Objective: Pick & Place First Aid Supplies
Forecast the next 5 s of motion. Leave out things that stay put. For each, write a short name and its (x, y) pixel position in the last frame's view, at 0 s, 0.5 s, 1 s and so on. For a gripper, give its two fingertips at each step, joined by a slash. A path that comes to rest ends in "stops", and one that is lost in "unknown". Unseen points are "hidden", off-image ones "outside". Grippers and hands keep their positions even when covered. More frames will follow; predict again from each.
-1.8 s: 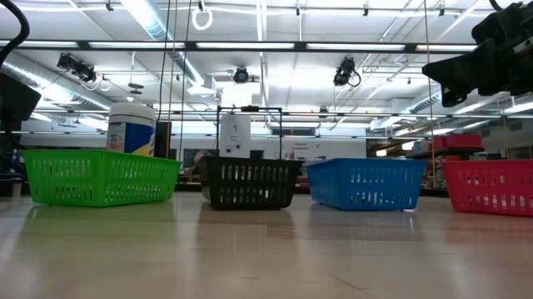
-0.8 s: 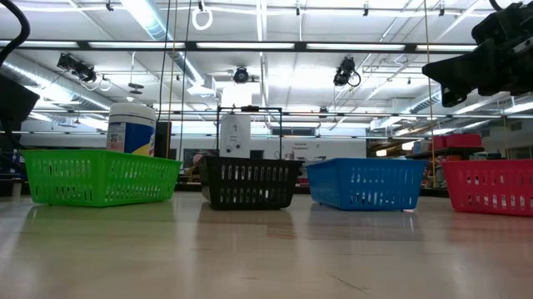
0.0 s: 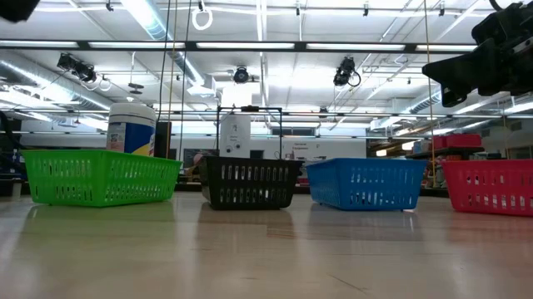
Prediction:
white and green gauze packet: hidden (47, 84) (85, 126) (108, 154) (108, 160) stops
robot's left gripper: outside (48, 83)/(57, 82) (102, 111)/(112, 113) (91, 129)/(104, 132) (119, 95)/(130, 94) (131, 98)/(137, 101) (134, 107)/(135, 107) (114, 134)/(114, 134) (110, 146)/(111, 146) (117, 148)/(117, 148) (115, 148)/(115, 148)

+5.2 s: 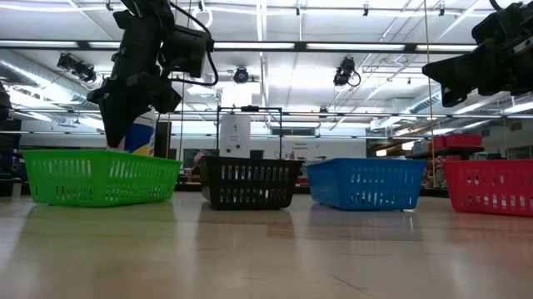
white and green gauze packet: (108, 159) (107, 155) (106, 156) (105, 156) (104, 156) (104, 156) (104, 154) (113, 149) (131, 147) (137, 153) (142, 158)
robot's left gripper: (112, 146)/(112, 146) (104, 140)/(104, 140) (101, 136)/(101, 136) (96, 136)/(96, 136) (79, 150)/(79, 150) (89, 152)/(89, 152) (85, 151)/(86, 151) (102, 138)/(103, 138) (128, 131)/(128, 131) (164, 102)/(164, 101) (159, 109)/(160, 109)

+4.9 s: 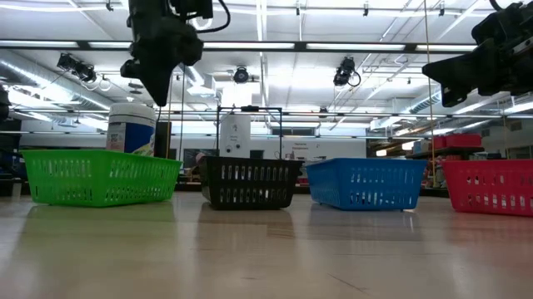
robot's left gripper: (162, 106)/(162, 105) (156, 115)/(162, 114) (153, 117)/(167, 115) (111, 138)/(140, 142) (98, 152)/(130, 156) (99, 152)/(132, 155) (81, 162)/(114, 165) (85, 172)/(116, 174) (87, 181)/(117, 183) (76, 191)/(108, 193) (82, 191)/(102, 193)

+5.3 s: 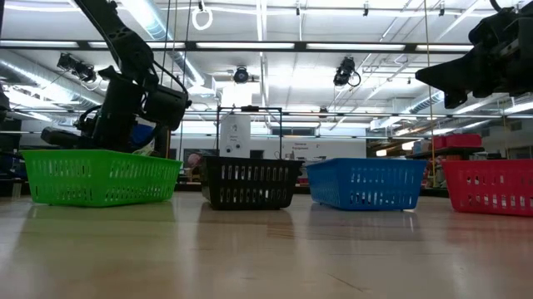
white bandage packet: hidden hidden (137, 135) (134, 136) (129, 136) (123, 136) (114, 142) (103, 151) hidden hidden hidden
robot's left gripper: (86, 192)/(98, 193) (94, 173)/(106, 174) (125, 144)/(137, 144) (129, 129)/(140, 127) (117, 121)/(128, 118) (111, 124)/(120, 120) (104, 149)/(113, 148) (104, 149)/(113, 147) (93, 141)/(110, 134) (128, 109)/(137, 110) (149, 115)/(153, 121)

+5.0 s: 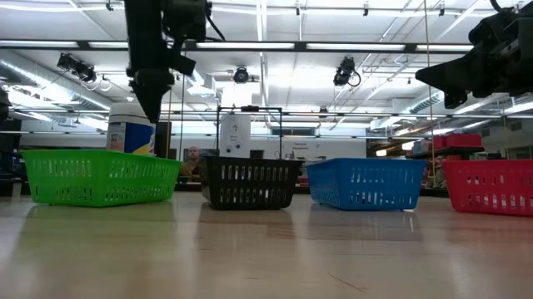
robot's left gripper: (149, 115)/(153, 121) (153, 141)/(153, 143) (156, 160)/(156, 160) (151, 171)/(151, 171) (159, 171)/(159, 171) (163, 161)/(163, 161) (158, 168)/(158, 168) (145, 174)/(145, 174) (148, 179)/(148, 179) (149, 182)/(149, 182) (151, 183)/(151, 183)

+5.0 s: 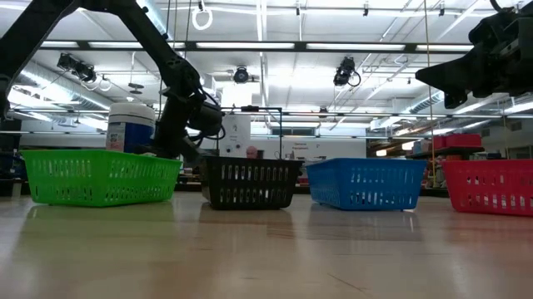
robot's left gripper: (151, 183)/(151, 183) (150, 190)/(150, 190) (151, 192)/(151, 192) (163, 195)/(163, 195) (192, 182)/(192, 182) (196, 160)/(196, 160) (187, 157)/(194, 157) (179, 171)/(197, 173) (175, 185)/(193, 187) (173, 190)/(193, 191) (173, 194)/(191, 195)

